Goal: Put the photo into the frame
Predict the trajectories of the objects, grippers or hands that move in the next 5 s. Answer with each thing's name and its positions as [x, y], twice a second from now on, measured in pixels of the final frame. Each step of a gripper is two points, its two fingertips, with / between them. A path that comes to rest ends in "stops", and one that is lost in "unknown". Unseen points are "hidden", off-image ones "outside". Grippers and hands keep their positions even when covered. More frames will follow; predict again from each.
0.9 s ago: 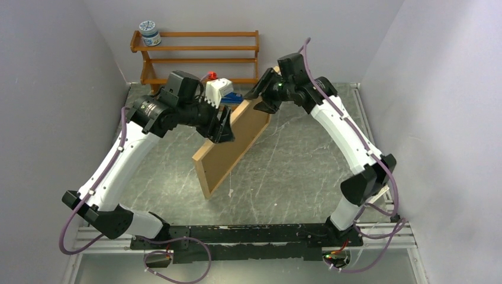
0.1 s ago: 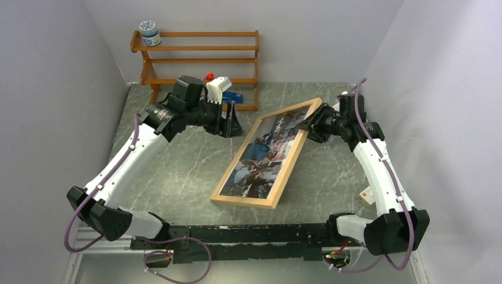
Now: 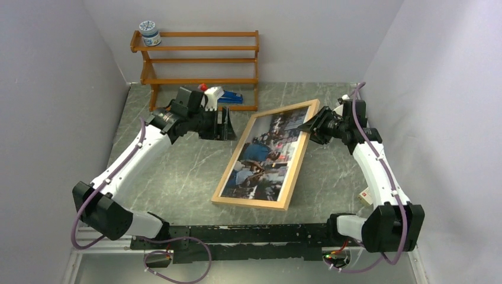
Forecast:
wooden picture frame with photo: [267, 155] [269, 158] [271, 161] [270, 164] [268, 166] [264, 168] [260, 171] [259, 172] [259, 172] [260, 170] [259, 166]
robot's left gripper: [221, 137]/[237, 137] [204, 156]/[219, 150] [220, 164]/[232, 159] [221, 166]/[232, 162] [228, 184]/[239, 182] [222, 196]/[239, 195] [205, 156]/[225, 153] [211, 127]/[225, 122] [217, 134]/[228, 130] [207, 152]/[220, 147] [204, 172]/[217, 164]
robot's right gripper: [297, 128]/[302, 134] [300, 127]/[305, 136] [305, 135]/[311, 147] [306, 135]/[317, 147] [290, 136]/[302, 143] [268, 130]/[282, 134] [300, 124]/[317, 135] [310, 184]/[324, 201] [304, 179]/[315, 196] [313, 156]/[323, 171] [305, 132]/[315, 145]

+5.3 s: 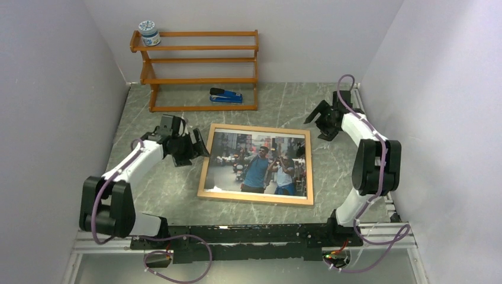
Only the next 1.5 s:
robot's left gripper: [192, 163]/[209, 155] [161, 141]/[183, 134] [122, 152]/[149, 142] [99, 171]/[127, 157]
robot's right gripper: [306, 123]/[319, 136] [343, 113]/[362, 132] [358, 140]/[379, 161] [388, 152]/[410, 178]

